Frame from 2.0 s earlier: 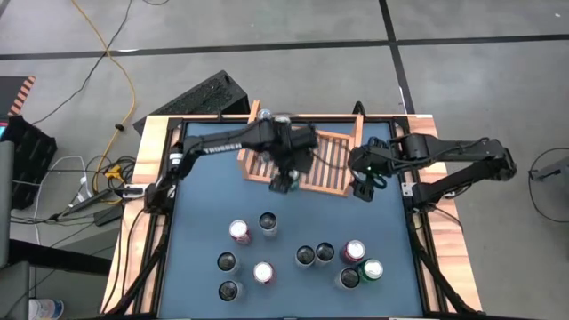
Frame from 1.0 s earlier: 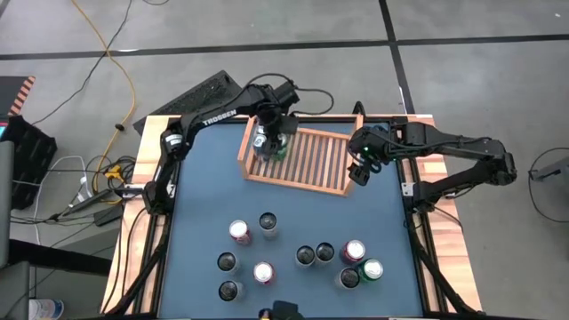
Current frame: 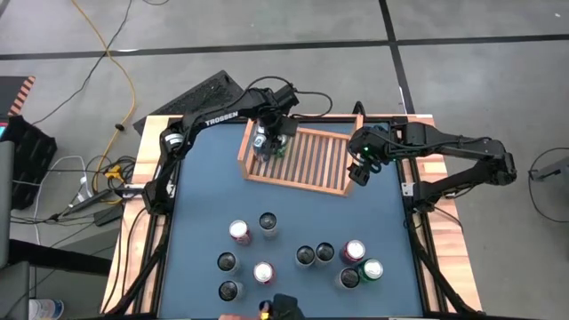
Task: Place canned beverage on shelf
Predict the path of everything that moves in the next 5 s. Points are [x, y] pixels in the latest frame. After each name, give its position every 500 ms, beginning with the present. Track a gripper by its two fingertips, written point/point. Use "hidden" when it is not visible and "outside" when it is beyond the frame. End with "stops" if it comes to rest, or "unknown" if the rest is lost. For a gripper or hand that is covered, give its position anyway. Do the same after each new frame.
robot's left gripper: [285, 134]/[282, 146] [285, 131]/[283, 144] [286, 129]/[284, 143] [291, 114]/[290, 130] [275, 122]/[272, 143] [281, 164]/[274, 187] [281, 173]/[277, 195] stops
robot's right gripper: [347, 168]/[358, 149] [346, 168]/[357, 149] [346, 167]/[357, 149] [329, 161]/[340, 143] [306, 173]/[313, 152] [367, 231]/[374, 209] [388, 273]/[393, 248] [378, 278]/[381, 253] [367, 279]/[371, 254] [367, 276]/[372, 252] [371, 272]/[375, 254]

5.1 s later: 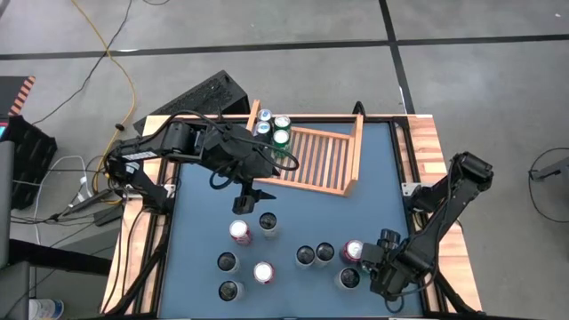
green soda can: [371, 267] [378, 248] [366, 220] [323, 208] [295, 204] [287, 207] stops
robot's left gripper: [280, 176]/[277, 198] [279, 177]/[275, 198] [272, 181]/[267, 202] [267, 184]/[261, 204] [265, 181]/[259, 201] [263, 182]/[257, 202] [263, 180]/[258, 200] [282, 180]/[279, 200] [294, 197]/[291, 215] [293, 199]/[290, 216] [292, 191]/[290, 208]
robot's right gripper: [371, 271]/[375, 254] [381, 250]/[387, 232] [368, 221]/[373, 203] [325, 210]/[328, 193] [302, 214]/[301, 196] [294, 216]/[292, 198] [296, 215]/[294, 192] [338, 198]/[343, 172] [357, 205]/[365, 179] stops

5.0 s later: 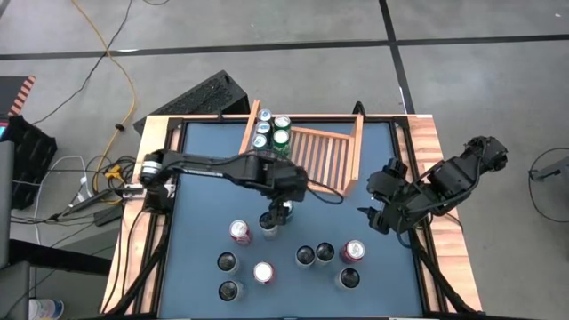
robot's left gripper: [292, 191]/[290, 208] [292, 197]/[289, 214] [290, 201]/[287, 217] [289, 200]/[285, 216] [290, 196]/[285, 213] [290, 197]/[285, 215] [290, 197]/[286, 215] [290, 200]/[287, 217] [286, 201]/[284, 215] [287, 198]/[285, 210] [294, 194]/[291, 207]

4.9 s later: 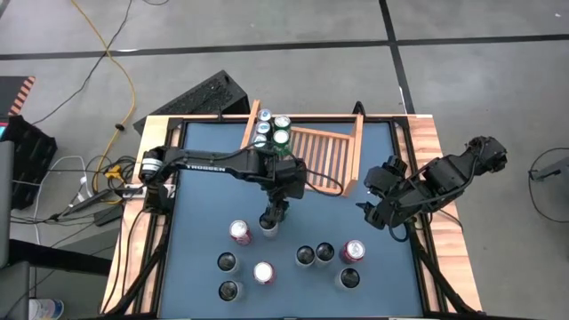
green soda can: [279, 208] [279, 208] [278, 209] [278, 209] [278, 208] [276, 200] [282, 184] [279, 167] [278, 163] stops
robot's left gripper: [292, 195]/[290, 206] [287, 194]/[280, 215] [282, 195]/[276, 216] [285, 196]/[279, 216] [282, 202]/[278, 218] [281, 197]/[278, 212] [287, 177]/[283, 192] [285, 157]/[280, 172] [281, 154]/[277, 169] [284, 152]/[279, 166] [284, 150]/[278, 168]

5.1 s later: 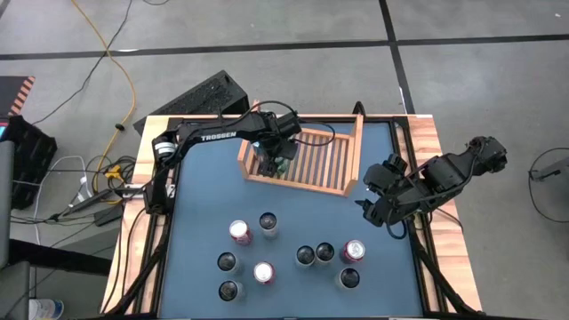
robot's left gripper: [284, 150]/[278, 168] [283, 145]/[277, 164] [284, 160]/[284, 177] [284, 190]/[284, 191] [282, 178]/[282, 178] [280, 168]/[280, 168] [274, 176]/[274, 176] [266, 155]/[266, 155] [242, 129]/[242, 129] [233, 122]/[233, 122] [231, 111]/[231, 111]
robot's right gripper: [357, 200]/[369, 175] [357, 200]/[369, 175] [357, 200]/[369, 175] [360, 207]/[370, 182] [360, 208]/[371, 182] [359, 206]/[371, 181] [355, 195]/[369, 171] [325, 160]/[332, 151] [307, 140]/[307, 140] [299, 143]/[299, 143] [293, 145]/[293, 145]

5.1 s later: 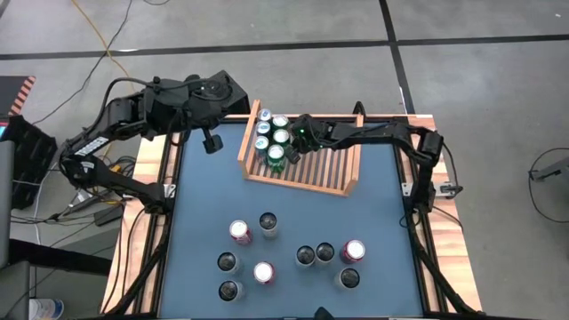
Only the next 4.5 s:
robot's right gripper: [291, 144]/[291, 144] [293, 139]/[293, 139] [286, 159]/[286, 159] [278, 176]/[278, 176] [282, 164]/[282, 164] [290, 155]/[290, 155] [289, 144]/[289, 144] [288, 137]/[288, 137] [294, 151]/[294, 151] [293, 150]/[293, 150]

